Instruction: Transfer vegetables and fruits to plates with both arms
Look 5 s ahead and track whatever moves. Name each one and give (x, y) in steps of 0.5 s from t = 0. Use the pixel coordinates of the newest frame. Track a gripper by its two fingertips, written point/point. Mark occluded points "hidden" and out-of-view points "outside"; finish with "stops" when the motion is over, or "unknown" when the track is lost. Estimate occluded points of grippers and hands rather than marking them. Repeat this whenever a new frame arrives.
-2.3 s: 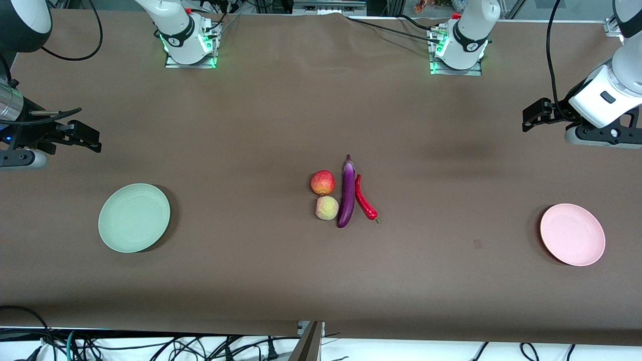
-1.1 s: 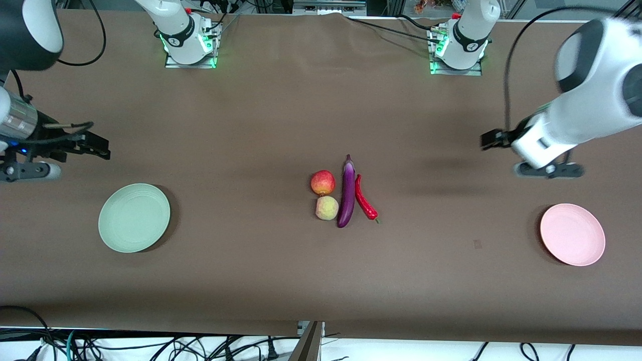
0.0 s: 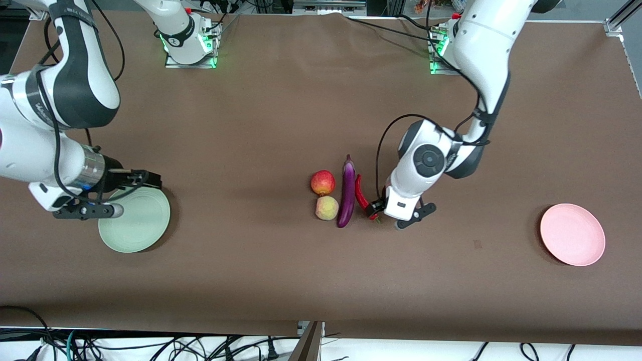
red pomegranate: (323, 183) (323, 183) (323, 183) (323, 183) (323, 183) (323, 183) (323, 183) (321, 184) (284, 193) (199, 202) (134, 210)
red chili pepper: (365, 201) (365, 201) (368, 201) hidden hidden hidden hidden hidden (563, 229) stops
robot's left gripper: (371, 213)/(393, 201) (363, 213)/(381, 203) (368, 213)/(374, 209) (404, 213)/(411, 210) (486, 221)/(495, 220) (554, 232)/(564, 235) (568, 235)/(578, 239) (556, 234)/(570, 239) (546, 232)/(578, 242) (509, 216)/(539, 225) (416, 193)/(444, 202)
robot's right gripper: (125, 187)/(158, 186) (187, 188)/(217, 189) (247, 185)/(275, 184) (296, 177)/(323, 176) (303, 180)/(329, 179) (307, 184)/(333, 182) (310, 186)/(335, 184) (312, 187)/(333, 185) (277, 191)/(301, 187) (178, 211)/(201, 203) (119, 217)/(142, 209)

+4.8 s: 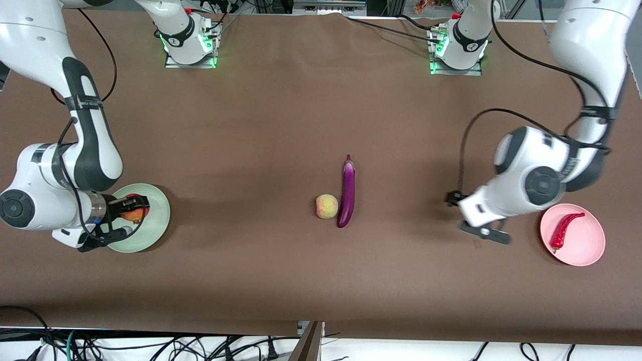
yellow peach: (327, 207) (327, 207) (327, 207) (327, 207) (327, 207) (327, 207) (327, 207) (321, 210) (292, 220) (239, 224) (157, 220)
purple eggplant: (347, 193) (348, 193) (349, 193) (360, 195) (411, 207) (470, 217) (539, 225) (586, 240) (588, 238) stops
robot's left gripper: (450, 203)/(479, 212) (371, 183)/(399, 191) (340, 182)/(366, 187) (348, 187)/(360, 189) (389, 195)/(399, 195) (466, 211)/(477, 212) (542, 213)/(554, 217) (593, 228)/(606, 234) (595, 227)/(606, 234) (585, 224)/(606, 236) (577, 221)/(608, 239)
robot's right gripper: (123, 214)/(146, 206) (109, 224)/(132, 216) (107, 230)/(134, 220) (155, 231)/(182, 225) (212, 220)/(240, 220) (290, 209)/(317, 210) (311, 207)/(338, 205) (317, 210)/(339, 207) (310, 217)/(331, 215) (207, 229)/(231, 225) (130, 224)/(153, 217)

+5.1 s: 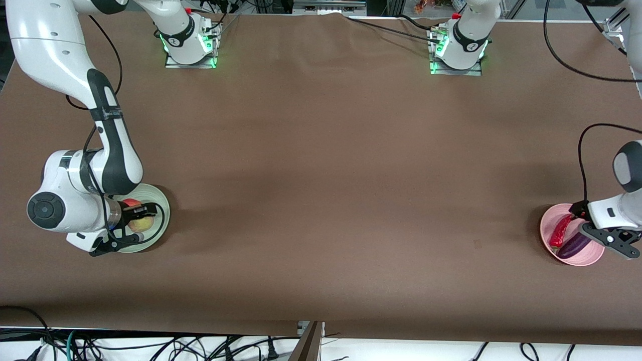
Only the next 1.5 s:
yellow peach: (141, 220) (145, 218) (154, 217) (154, 218)
robot's left gripper: (574, 217)/(606, 235) (552, 190)/(588, 204) (531, 166)/(570, 172) (528, 145)/(567, 146)
robot's right gripper: (129, 221)/(151, 214) (133, 218)/(155, 212) (112, 218)/(142, 209) (72, 186)/(109, 178)

